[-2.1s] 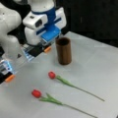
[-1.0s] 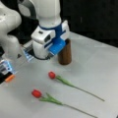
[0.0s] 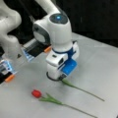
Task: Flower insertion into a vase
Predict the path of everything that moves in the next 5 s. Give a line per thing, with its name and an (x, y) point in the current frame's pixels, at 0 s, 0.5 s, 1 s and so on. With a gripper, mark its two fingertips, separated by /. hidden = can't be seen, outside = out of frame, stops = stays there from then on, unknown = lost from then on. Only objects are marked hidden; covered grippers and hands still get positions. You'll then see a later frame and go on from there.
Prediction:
red tulip with green stem: (75, 86) (75, 86) (75, 86) (75, 86) (75, 86) (75, 86) (75, 87) (76, 84) (72, 73) (70, 64) (67, 54)
gripper: (61, 77)/(71, 67) (63, 82)/(72, 72) (67, 87)/(75, 77) (69, 90)/(78, 80) (71, 91)/(78, 82) (74, 90)/(76, 87) (75, 89)/(76, 88) (76, 85)/(76, 85) (72, 75)/(73, 74) (70, 65)/(71, 64) (67, 55)/(67, 55)

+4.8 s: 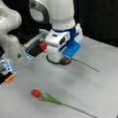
red tulip with green stem: (69, 57) (66, 51) (64, 47) (61, 39) (59, 32) (57, 26) (55, 24) (55, 22) (54, 22) (53, 21) (52, 21)
gripper: (68, 58)/(69, 58) (65, 52)/(65, 52) (62, 48)/(63, 47) (62, 41)/(62, 40) (57, 33)/(58, 32) (56, 28)/(57, 28) (55, 25)/(56, 25) (55, 24)/(55, 23) (55, 23)/(55, 23) (54, 23)/(54, 23) (54, 23)/(54, 23)

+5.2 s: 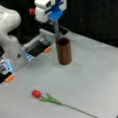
red tulip with green stem: (52, 21) (49, 22) (46, 21) (46, 20) (46, 19) (45, 18) (45, 17) (48, 19) (49, 23) (50, 28) (51, 33)
gripper: (52, 23)/(53, 23) (49, 25)/(49, 24) (47, 23)/(47, 23) (47, 22)/(47, 22) (47, 22)/(48, 22) (46, 21)/(47, 20) (47, 21)/(47, 20) (50, 23)/(50, 22) (52, 26)/(53, 26) (56, 32)/(56, 32) (54, 35)/(58, 32)

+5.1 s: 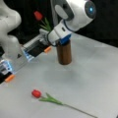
gripper: (54, 35)/(59, 31) (58, 37)/(69, 30) (60, 38)/(70, 31) (57, 40)/(67, 33) (55, 50)/(66, 42) (53, 71)/(64, 60) (54, 85)/(65, 73) (53, 97)/(64, 84) (58, 104)/(68, 91) (62, 109)/(71, 95) (64, 112)/(72, 99)

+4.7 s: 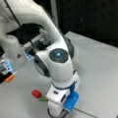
red tulip with green stem: (64, 105) (64, 105) (64, 105) (64, 104) (65, 102) (64, 92) (64, 79) (64, 67) (64, 54) (63, 43) (62, 36)
gripper: (63, 110)/(72, 97) (64, 112)/(72, 99) (64, 113)/(73, 100) (68, 108)/(70, 104) (69, 105)/(69, 105) (66, 95)/(67, 94) (66, 82)/(67, 82) (67, 70)/(67, 70) (67, 58)/(67, 58) (65, 44)/(66, 44) (65, 41)/(65, 41)

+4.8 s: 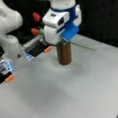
red tulip with green stem: (51, 35) (51, 35) (53, 34) (55, 34) (56, 33) (57, 32) stops
red tulip with green stem: (62, 39) (62, 32) (58, 25) (55, 21) (54, 20) (52, 16) (47, 16) (44, 17) (42, 18) (42, 17) (44, 17)
gripper: (65, 42)/(66, 42) (65, 36)/(65, 36) (62, 25)/(62, 25) (57, 24)/(58, 23) (57, 23)/(57, 23) (55, 18)/(55, 18) (49, 19)/(50, 19) (46, 20)/(46, 20) (44, 21)/(45, 20) (46, 22)/(46, 22) (50, 21)/(50, 21)

